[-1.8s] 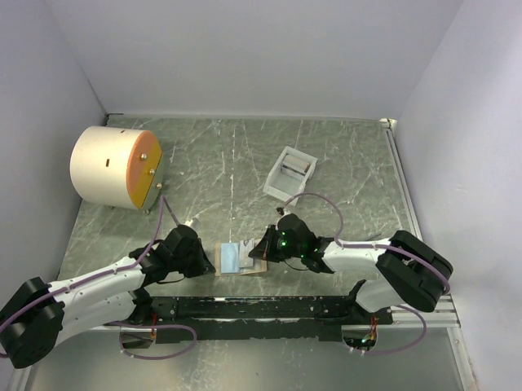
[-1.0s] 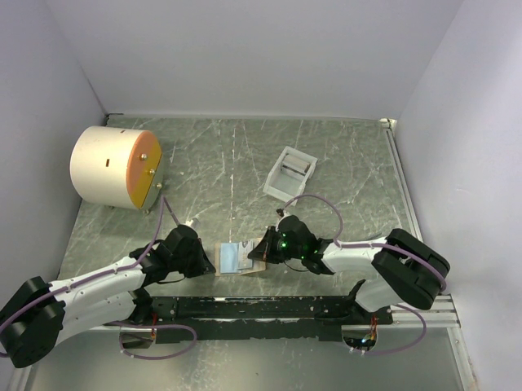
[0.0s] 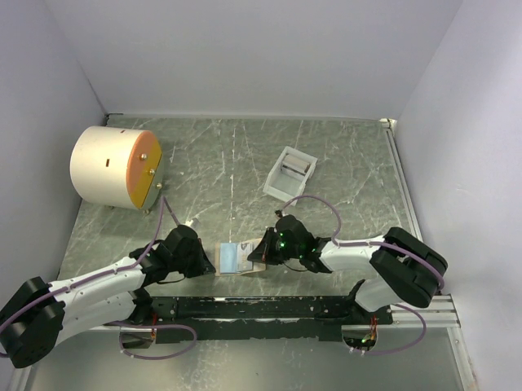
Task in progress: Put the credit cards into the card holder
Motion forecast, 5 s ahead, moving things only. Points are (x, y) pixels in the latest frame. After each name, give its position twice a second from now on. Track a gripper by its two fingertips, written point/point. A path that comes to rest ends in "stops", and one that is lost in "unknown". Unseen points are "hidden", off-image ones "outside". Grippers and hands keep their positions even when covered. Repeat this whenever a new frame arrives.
light patterned credit card: (245, 257) (245, 257) (244, 257) (244, 257) (243, 257) (240, 257) (239, 257) (238, 257) (238, 257) (237, 257) (232, 257)
robot's right gripper: (249, 258)/(250, 258) (249, 260)/(250, 260) (247, 260)/(250, 261) (246, 258)/(255, 260) (244, 257)/(254, 260) (240, 258)/(248, 260) (238, 255)/(249, 257) stops

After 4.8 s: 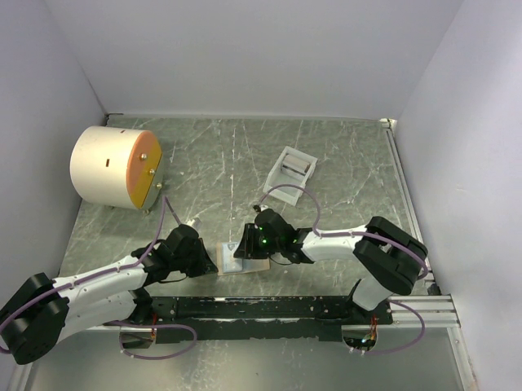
light patterned credit card: (233, 257) (232, 257) (232, 257) (232, 257) (232, 257) (232, 257) (233, 257) (253, 256) stops
robot's left gripper: (217, 269)/(217, 269) (213, 266)/(213, 266) (215, 258)/(221, 256) (217, 256)/(229, 252) (221, 254)/(233, 250) (221, 256)/(234, 252) (227, 255)/(238, 251) (235, 251)/(246, 247) (242, 249)/(252, 246) (242, 249)/(255, 245) (219, 238)/(237, 235)
robot's right gripper: (235, 255)/(241, 255) (238, 257)/(245, 257) (240, 256)/(244, 256) (241, 259)/(243, 259) (241, 259)/(243, 259) (242, 259)/(243, 259) (244, 257)/(247, 257) (262, 238)/(269, 238) (273, 226)/(281, 226) (273, 219)/(282, 219) (275, 182)/(287, 180)

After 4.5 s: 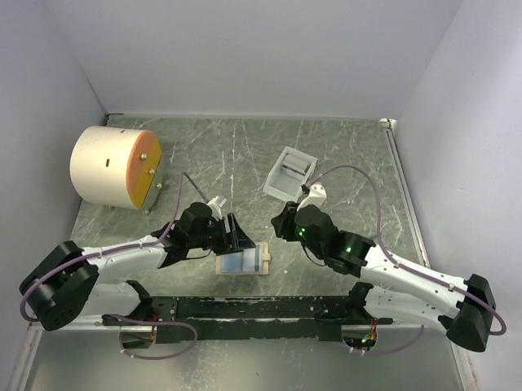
robot's left gripper: (243, 249)/(255, 245) (220, 239)/(237, 236) (199, 235)/(219, 234) (194, 234)/(215, 233) stops
robot's right gripper: (273, 219)/(282, 220) (275, 182)/(286, 181) (281, 167)/(293, 160) (288, 175)/(296, 166) (293, 172)/(300, 164) (295, 171)/(300, 165) (296, 170)/(300, 164) (296, 170)/(301, 164) (296, 169)/(300, 164) (297, 168)/(300, 164) (298, 164)/(298, 163)

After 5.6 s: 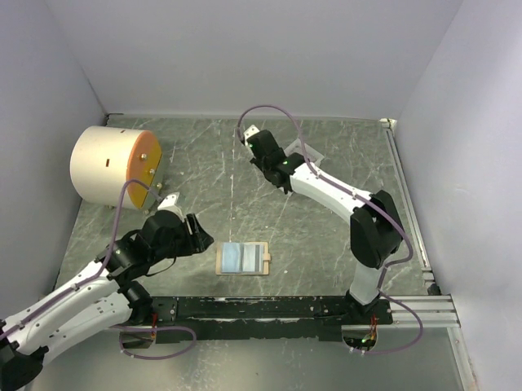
credit card with black stripe: hidden hidden (257, 222) (249, 239) (244, 249) (246, 251) (248, 253) (247, 253) (246, 254) stops
robot's left gripper: (199, 241)/(212, 238) (209, 251)/(209, 251) (214, 258)/(214, 258) (219, 260)/(219, 260) (218, 265)/(218, 265) stops
robot's right gripper: (278, 165)/(278, 165) (271, 177)/(272, 176) (260, 224)/(261, 224) (251, 243)/(252, 243) (247, 249)/(248, 249) (250, 252)/(250, 252) (251, 252)/(252, 252) (250, 252)/(251, 252) (251, 254)/(251, 254) (249, 257)/(249, 257) (244, 256)/(251, 257)

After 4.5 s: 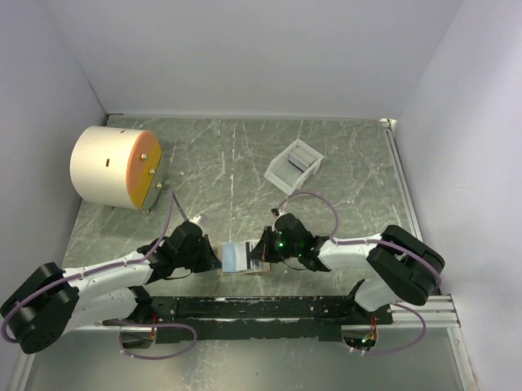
robot's right gripper: (249, 257)/(249, 257) (244, 256)/(252, 257) (246, 256)/(256, 257) (243, 257)/(253, 258) (240, 259)/(248, 260) (238, 259)/(245, 259) (238, 259)/(243, 259) (237, 256)/(246, 256) stops

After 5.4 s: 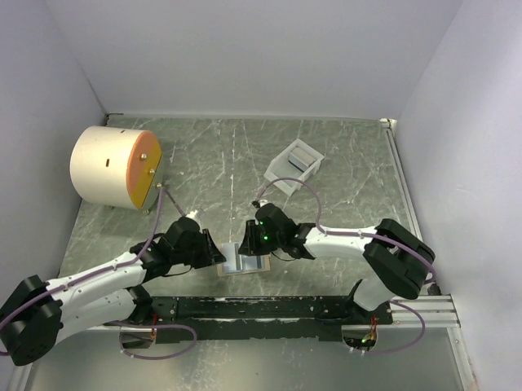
credit card with black stripe: (232, 257) (232, 257) (232, 257) (232, 257) (232, 257) (233, 257) (240, 257) (252, 255) stops
robot's left gripper: (221, 260)/(225, 259) (216, 258)/(225, 255) (218, 256)/(226, 253) (217, 253)/(226, 248) (222, 252)/(230, 247) (225, 253)/(233, 248) (229, 251)/(237, 246) (238, 246)/(246, 241) (242, 243)/(250, 239) (222, 247)/(232, 243) (214, 258)/(225, 255)
robot's right gripper: (239, 251)/(244, 251) (239, 254)/(243, 254) (240, 257)/(243, 256) (242, 257)/(243, 257) (242, 257)/(243, 257) (241, 257)/(243, 257) (249, 249)/(252, 249) (261, 240)/(270, 240) (270, 223)/(282, 224) (265, 194)/(276, 193) (275, 167)/(287, 163)

